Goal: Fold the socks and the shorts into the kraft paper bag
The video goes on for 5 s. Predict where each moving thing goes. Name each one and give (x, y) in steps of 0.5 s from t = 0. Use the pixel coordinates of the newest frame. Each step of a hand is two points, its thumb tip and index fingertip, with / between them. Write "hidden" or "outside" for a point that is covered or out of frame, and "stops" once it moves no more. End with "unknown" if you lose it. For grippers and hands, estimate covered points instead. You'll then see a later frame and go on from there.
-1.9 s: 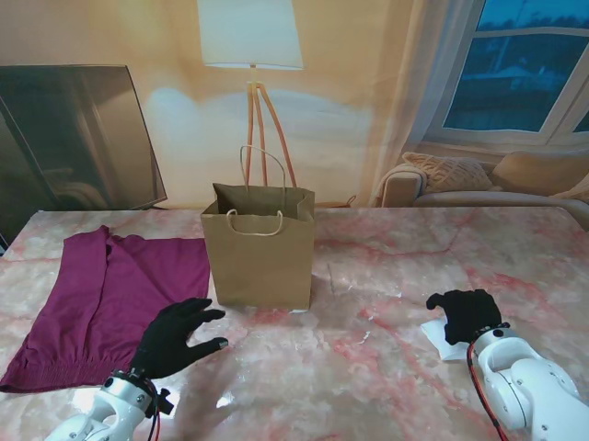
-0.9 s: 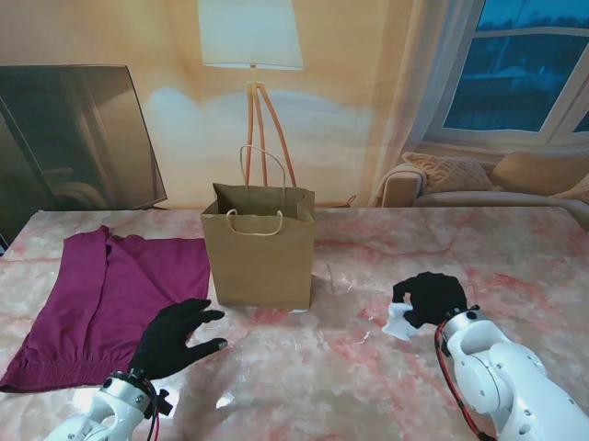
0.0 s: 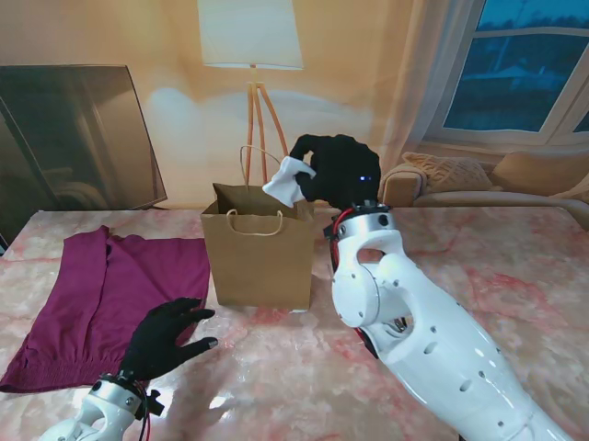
white folded socks: (288, 181) (268, 177) (267, 189) (275, 223) hidden hidden hidden hidden hidden hidden hidden
purple shorts: (112, 310) (112, 310) (112, 310) (112, 310) (112, 310) (112, 310) (112, 310) (112, 310) (114, 311) (127, 322) (145, 330)
left robot hand: (216, 343)/(214, 312) (212, 343)/(210, 313) (212, 344)/(209, 314) (211, 344)/(208, 314) (208, 343)/(205, 314) (207, 344)/(202, 314) (202, 349)/(195, 326) (180, 358)/(170, 348) (166, 366)/(153, 368) (185, 370)/(170, 373) (206, 378)/(198, 372)
right robot hand: (299, 177)/(294, 159) (277, 173)/(273, 155) (271, 184)/(271, 165) (270, 198)/(276, 170) (289, 216)/(291, 186) (307, 245)/(305, 214) (313, 294)/(308, 266) (314, 313)/(309, 287) (315, 329)/(309, 304) (313, 335)/(306, 316) (284, 371)/(275, 360)

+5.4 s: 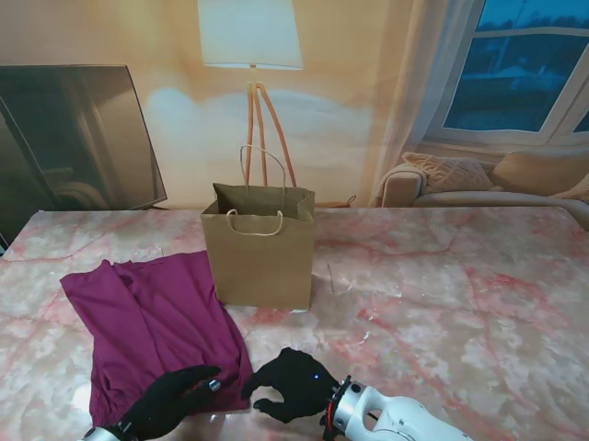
purple shorts: (158, 335) (160, 339) (168, 349) (192, 358) (238, 358) (247, 358) (253, 368) (277, 374) stops
left robot hand: (219, 384)/(219, 369) (166, 379)/(158, 369) (204, 401)/(190, 403) (252, 395)/(242, 392) (222, 369)/(217, 362) (218, 381)/(208, 380) (216, 397)/(205, 399) (198, 372)/(188, 365) (180, 330)/(177, 310) (184, 312)/(187, 289) (198, 315)/(201, 286)
right robot hand: (255, 404)/(244, 396) (229, 416)/(218, 403) (248, 394)/(244, 379) (283, 366)/(287, 350) (322, 350)/(326, 336) (327, 355)/(334, 325) (340, 369)/(334, 326) (371, 375)/(354, 330) (363, 349)/(356, 307) (359, 318)/(355, 288) (357, 322)/(351, 294)

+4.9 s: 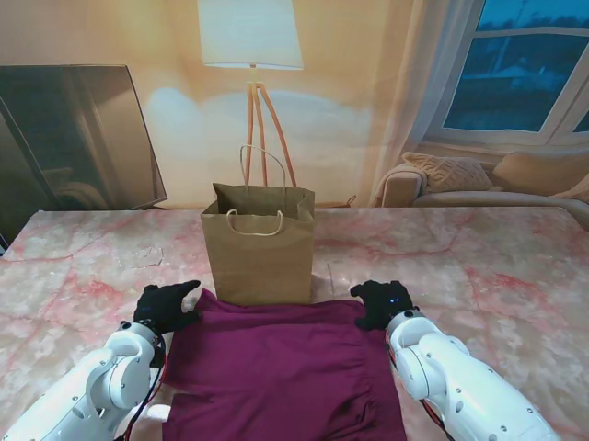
purple shorts: (281, 377) (280, 377) (278, 374) (276, 369) (272, 357) (266, 346) (269, 364) (272, 380) (278, 385) (280, 389) (273, 391)
left robot hand: (197, 314)/(200, 283) (202, 316)/(204, 299) (197, 314)/(200, 301) (190, 312)/(193, 300) (181, 300)/(184, 288) (174, 289)/(177, 277) (182, 325)/(188, 313) (196, 388)/(200, 369) (206, 410)/(205, 387) (213, 397)/(209, 380) (219, 393)/(213, 382)
right robot hand: (356, 322)/(352, 293) (360, 322)/(351, 299) (357, 313)/(348, 294) (353, 301)/(344, 285) (350, 287)/(342, 272) (356, 286)/(349, 272) (372, 322)/(363, 309) (386, 364)/(376, 346) (387, 359)/(383, 345) (375, 343)/(375, 325) (359, 358)/(358, 325)

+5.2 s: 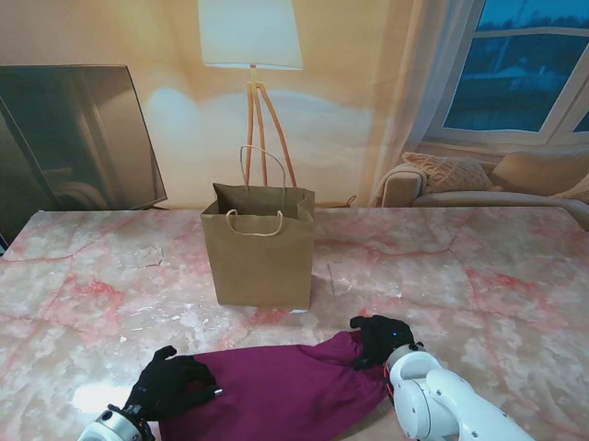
purple shorts: (271, 392) (269, 389) (286, 373) (308, 351) (303, 355) (281, 373) (265, 376) (260, 379) (260, 380) (259, 381) (254, 383)
left robot hand: (221, 391)/(214, 383) (221, 390)/(217, 382) (226, 386)/(224, 375) (235, 385)/(233, 373) (238, 387)/(237, 377) (233, 390)/(232, 379) (220, 390)/(217, 377) (219, 388)/(216, 373) (230, 375)/(230, 355) (233, 370)/(229, 353) (221, 376)/(206, 378)
right robot hand: (353, 364)/(352, 324) (346, 357)/(344, 331) (360, 328)/(360, 305) (372, 296)/(372, 274) (336, 313)/(333, 288) (276, 355)/(272, 326) (247, 365)/(252, 333) (242, 367)/(251, 330) (269, 358)/(263, 337) (283, 353)/(269, 344) (281, 358)/(268, 352)

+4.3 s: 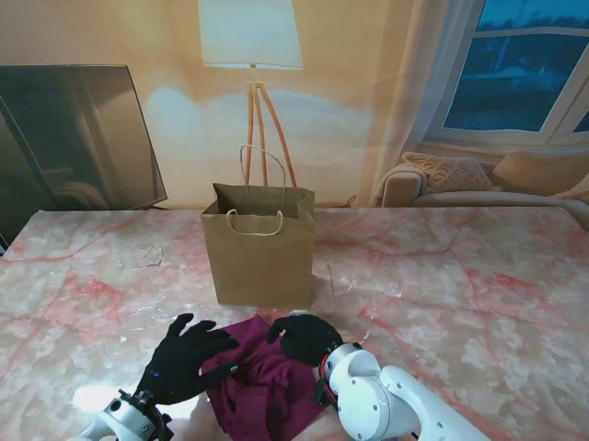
purple shorts: (260, 380) (256, 383) (251, 385) (251, 385) (252, 386) (250, 386) (247, 386) (243, 388) (238, 390) (239, 389) (242, 382)
left robot hand: (237, 367)/(237, 345) (225, 374)/(214, 370) (213, 380)/(190, 395) (218, 379)/(196, 371) (226, 377)/(206, 336) (223, 375)/(218, 341) (219, 370)/(222, 345) (215, 370)/(221, 347) (215, 371)/(222, 346) (224, 375)/(225, 342) (217, 369)/(225, 337)
right robot hand: (284, 352)/(270, 341) (282, 356)/(268, 349) (279, 360)/(267, 357) (271, 358)/(257, 344) (262, 353)/(244, 326) (260, 355)/(240, 318) (257, 361)/(232, 317) (253, 358)/(229, 319) (252, 354)/(240, 336) (255, 348)/(244, 332) (257, 349)/(244, 333)

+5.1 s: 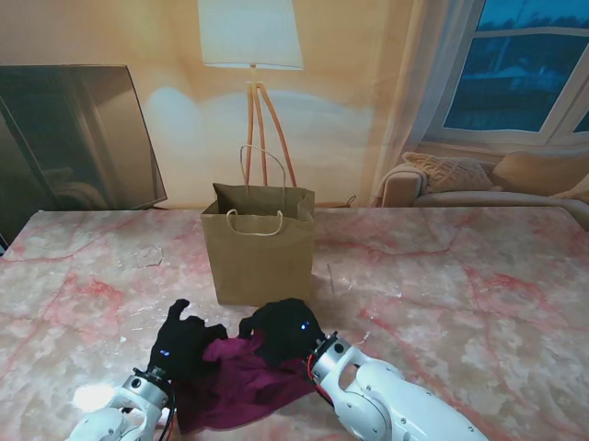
purple shorts: (243, 379) (242, 387) (241, 394) (241, 393) (239, 392) (240, 393) (239, 394) (237, 397) (239, 401) (250, 367) (253, 314)
left robot hand: (218, 366)/(225, 334) (222, 368)/(224, 336) (226, 370)/(222, 339) (229, 384)/(225, 350) (230, 388)/(228, 351) (231, 388)/(228, 351) (230, 389)/(227, 352) (223, 384)/(219, 347) (202, 370)/(191, 336) (193, 364)/(182, 334) (190, 361)/(179, 331)
right robot hand: (257, 352)/(244, 336) (257, 368)/(246, 363) (259, 384)/(249, 387) (270, 391)/(255, 375) (262, 392)/(248, 360) (254, 389)/(232, 352) (253, 397)/(231, 346) (246, 397)/(232, 356) (251, 398)/(237, 364) (258, 365)/(248, 329) (264, 314)/(256, 274)

